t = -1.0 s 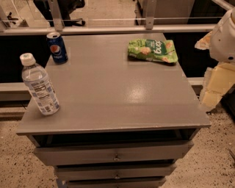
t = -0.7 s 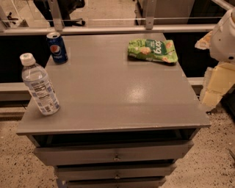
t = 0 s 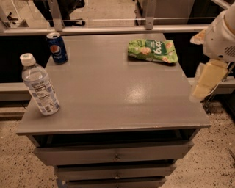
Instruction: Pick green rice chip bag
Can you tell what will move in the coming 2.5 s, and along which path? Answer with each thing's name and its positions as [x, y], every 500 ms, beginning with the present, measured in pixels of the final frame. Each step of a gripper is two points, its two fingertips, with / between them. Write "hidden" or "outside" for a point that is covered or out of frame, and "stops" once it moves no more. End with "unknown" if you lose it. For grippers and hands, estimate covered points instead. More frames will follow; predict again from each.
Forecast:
robot gripper: [194, 100]/[193, 90] [172, 79]/[173, 71] [154, 64]/[156, 58] [147, 60]/[149, 53] [144, 56]/[146, 51] [144, 54]/[146, 51]

